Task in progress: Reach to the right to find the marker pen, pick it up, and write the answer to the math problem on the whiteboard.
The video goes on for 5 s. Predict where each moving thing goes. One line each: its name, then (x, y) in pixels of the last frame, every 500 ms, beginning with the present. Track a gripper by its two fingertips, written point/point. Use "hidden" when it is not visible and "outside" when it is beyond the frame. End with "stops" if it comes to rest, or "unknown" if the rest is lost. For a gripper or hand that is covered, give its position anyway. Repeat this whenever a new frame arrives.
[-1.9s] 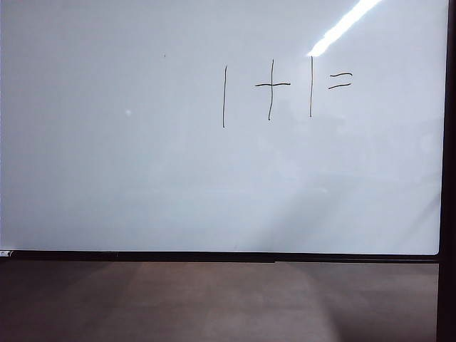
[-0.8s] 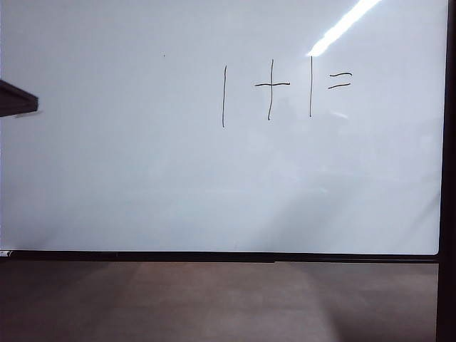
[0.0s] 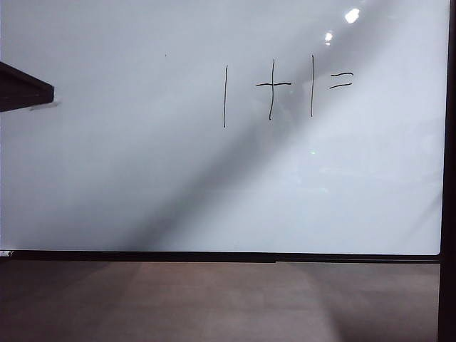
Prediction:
robot's left gripper: (42, 83)/(42, 83) (41, 84)/(41, 84) (42, 83)/(42, 83) (42, 83)/(42, 83) (42, 83)/(42, 83) (42, 83)/(42, 83) (15, 99)/(15, 99) (1, 103)/(1, 103) (1, 103)/(1, 103) (1, 111)/(1, 111) outside
robot's right gripper: outside outside outside (444, 157)/outside (449, 160)/outside outside outside outside (422, 9)/(426, 11) (399, 48)/(404, 50) (394, 46)/(399, 48)

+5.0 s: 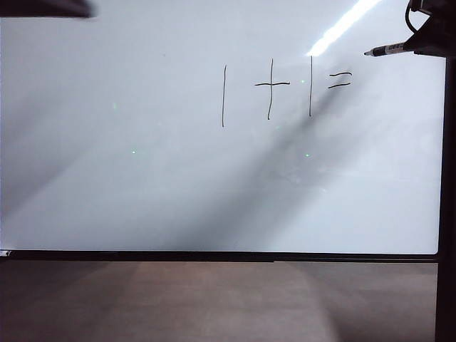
black and white marker pen: (395, 48) (400, 29) (400, 37) (397, 48) (394, 53) (389, 52) (388, 53) (388, 55) (398, 56) (419, 58) (418, 65)
robot's left gripper: outside outside (218, 4)/(218, 4) stops
robot's right gripper: (394, 45)/(399, 47) (398, 26)/(402, 29) (399, 33)/(403, 35) (395, 52)/(399, 54) (392, 51)/(396, 53) (386, 47)/(390, 49) (386, 49)/(390, 50) (385, 54)/(389, 55) (396, 54)/(400, 56) (415, 57)/(420, 58) (413, 66)/(417, 67)

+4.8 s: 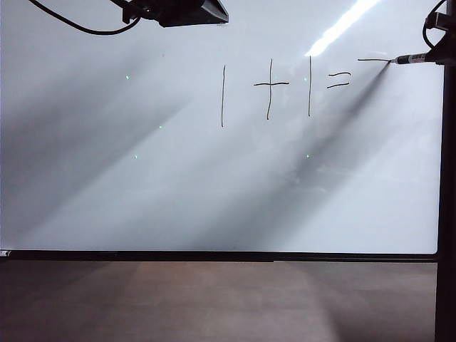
black and white marker pen: (418, 58) (418, 73) (422, 99) (400, 92) (386, 83) (386, 85) (394, 87) (415, 87) (417, 86) (401, 76) (393, 81)
robot's right gripper: (414, 58)/(418, 59) (410, 73)/(414, 74) (415, 104)/(420, 106) (401, 87)/(405, 89) (382, 84)/(386, 86) (379, 91)/(383, 93) (384, 91)/(388, 93) (411, 91)/(415, 93) (411, 91)/(416, 93) (396, 80)/(401, 82) (380, 80)/(384, 82)

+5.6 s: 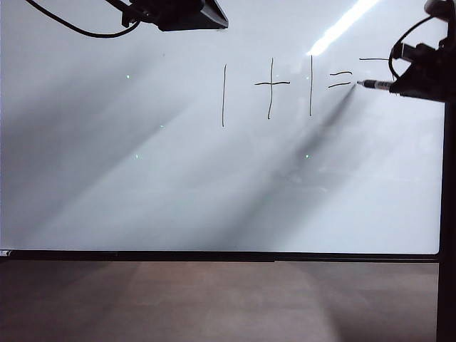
black and white marker pen: (384, 85) (385, 84) (385, 83) (383, 90) (382, 97) (381, 108) (382, 115) (383, 118) (399, 121) (420, 122) (434, 103)
robot's right gripper: (379, 88)/(383, 90) (379, 89)/(383, 91) (379, 88)/(383, 89) (378, 93)/(382, 94) (376, 103)/(380, 105) (375, 117)/(379, 119) (376, 124)/(380, 126) (377, 129)/(381, 130) (385, 129)/(389, 130) (418, 129)/(422, 131) (416, 104)/(420, 106)

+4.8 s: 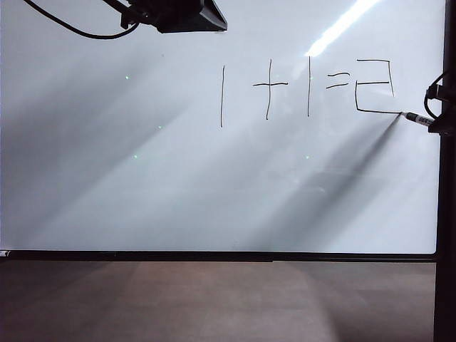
black and white marker pen: (426, 122) (442, 83) hidden hidden hidden hidden hidden hidden hidden hidden hidden
robot's left gripper: (216, 14)/(216, 14) (216, 14)/(216, 14) (216, 14)/(216, 14) (216, 15)/(216, 15) (216, 15)/(216, 15) (216, 15)/(216, 15) outside outside outside outside outside
robot's right gripper: (415, 128)/(419, 130) (432, 91)/(437, 93) (448, 64)/(453, 66) outside outside stops

